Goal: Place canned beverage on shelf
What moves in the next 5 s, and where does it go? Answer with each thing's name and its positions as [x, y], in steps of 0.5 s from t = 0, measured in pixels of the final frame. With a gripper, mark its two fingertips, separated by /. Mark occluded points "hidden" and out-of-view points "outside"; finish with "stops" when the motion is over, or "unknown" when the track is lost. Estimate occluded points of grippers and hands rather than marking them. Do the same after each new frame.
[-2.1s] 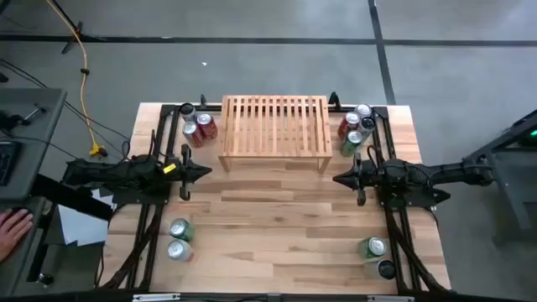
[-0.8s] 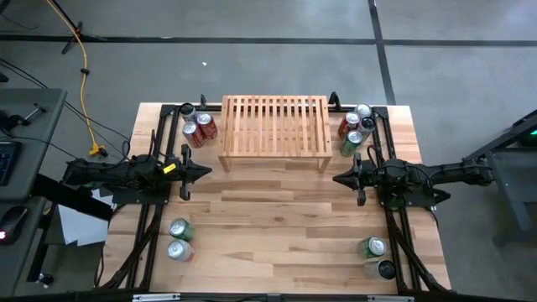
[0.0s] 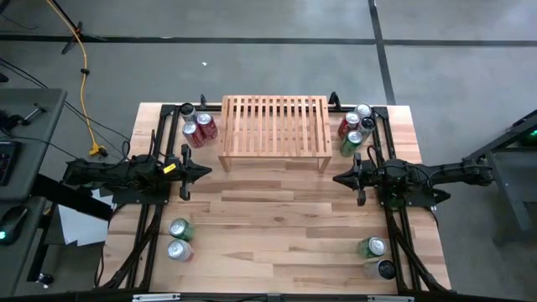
robot's right gripper: [332, 179]/[332, 179] [332, 179]/[332, 179] [332, 179]/[332, 179] [360, 139]/[360, 139] [345, 116]/[349, 113] [359, 118]/[377, 122] [361, 118]/[378, 124] [363, 119]/[380, 125] [361, 120]/[378, 126] [359, 122]/[376, 127] [363, 124]/[376, 126]

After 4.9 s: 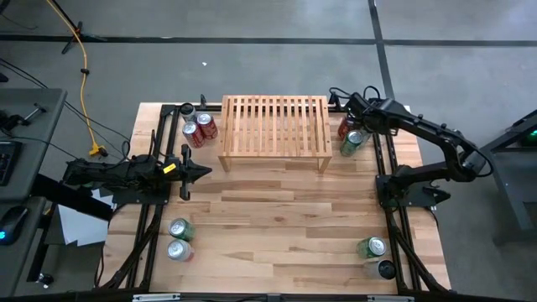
tall silver can with black top: [362, 133] [353, 121] [345, 110] [329, 102] [320, 94] [320, 89] stops
robot's right gripper: [363, 124]/[376, 127] [365, 114]/[379, 114] [361, 96]/[376, 93] [323, 93]/[335, 85] [316, 86]/[328, 78] [316, 80]/[328, 73] [315, 81]/[326, 74] [314, 85]/[328, 76] [313, 83]/[328, 74] [315, 67]/[330, 58] [327, 87]/[339, 74]

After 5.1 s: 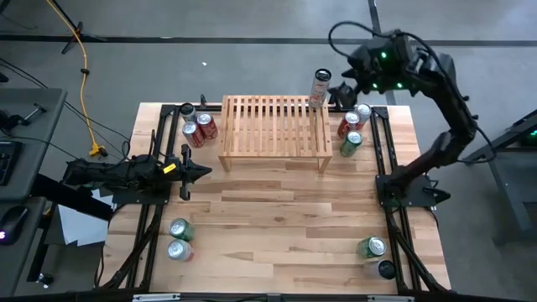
tall silver can with black top: [191, 118] [191, 118] [191, 118] [191, 118] [191, 118] [191, 118] [191, 118] [191, 118] [191, 117] [192, 108] [206, 94]
robot's left gripper: [212, 170]/[212, 170] [212, 170]/[212, 170] [202, 160]/[202, 160] [196, 130]/[195, 132] [193, 106]/[208, 113] [172, 107]/[191, 105] [174, 107]/[192, 103] [177, 111]/[194, 107] [180, 113]/[193, 109] [174, 104]/[186, 100] [183, 75]/[196, 76]
robot's right gripper: [329, 92]/[342, 78] [324, 130]/[332, 119] [308, 150]/[311, 134] [307, 149]/[310, 134] [307, 148]/[310, 133] [307, 149]/[310, 133] [307, 150]/[311, 135] [307, 150]/[311, 135] [307, 150]/[311, 135] [307, 150]/[311, 135] [306, 141]/[310, 127]

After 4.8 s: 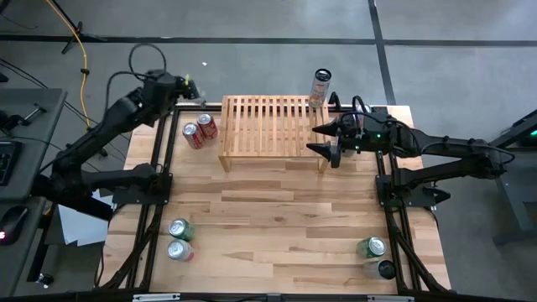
tall silver can with black top: [194, 95] [231, 93] [253, 105] [275, 117] [284, 122] [287, 122] [291, 121] stops
robot's left gripper: [174, 84]/[187, 81] [218, 81]/[227, 89] [271, 103]/[278, 115] [282, 108]/[289, 121] [279, 109]/[285, 123] [283, 106]/[290, 121] [282, 102]/[290, 120] [287, 97]/[288, 117] [294, 96]/[291, 113] [296, 99]/[291, 117] [297, 93]/[293, 112]
robot's right gripper: [307, 144]/[311, 130] [308, 132]/[310, 120] [318, 120]/[322, 104] [316, 124]/[322, 109] [314, 125]/[320, 110] stops

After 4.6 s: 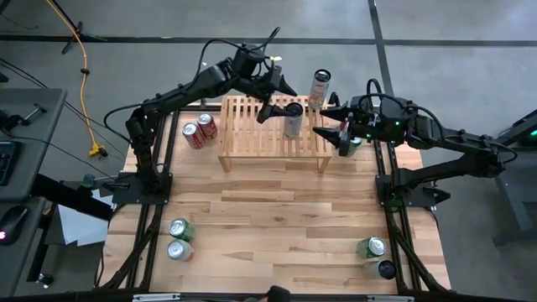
tall silver can with black top: [294, 120] [294, 120] [294, 120] [294, 120] [294, 113] [297, 108] [309, 109] [317, 107] stops
robot's left gripper: [296, 97]/[292, 115] [295, 95]/[292, 113] [296, 105]/[292, 123] [298, 107]/[294, 125] [301, 111]/[298, 125] [298, 94]/[302, 105] [310, 91]/[318, 102] [317, 92]/[326, 102] [312, 88]/[320, 98] [313, 89]/[321, 102] [314, 86]/[323, 101]
robot's right gripper: [313, 128]/[319, 113] [313, 128]/[319, 113] [313, 128]/[319, 113] [313, 128]/[319, 113] [313, 128]/[319, 113] [312, 122]/[322, 109] [330, 106]/[345, 94] [335, 103]/[351, 91] stops

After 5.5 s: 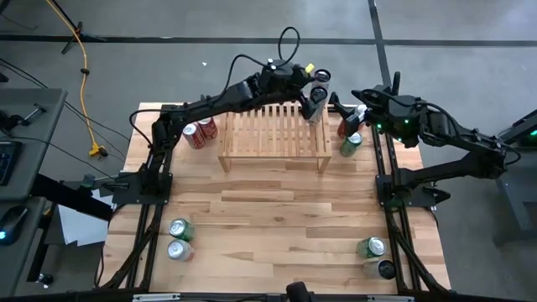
robot's left gripper: [315, 79]/[325, 95] [300, 60]/[310, 78] [286, 62]/[292, 79] [245, 75]/[252, 89] [212, 75]/[219, 89] [214, 77]/[222, 91] stops
robot's right gripper: [335, 103]/[350, 92] [335, 105]/[350, 93] [335, 108]/[350, 96] [335, 118]/[349, 107] [315, 137]/[330, 126] [307, 118]/[324, 111] [309, 105]/[328, 101] [310, 99]/[329, 96] [316, 98]/[328, 93] [314, 105]/[323, 97] [316, 100]/[324, 92]

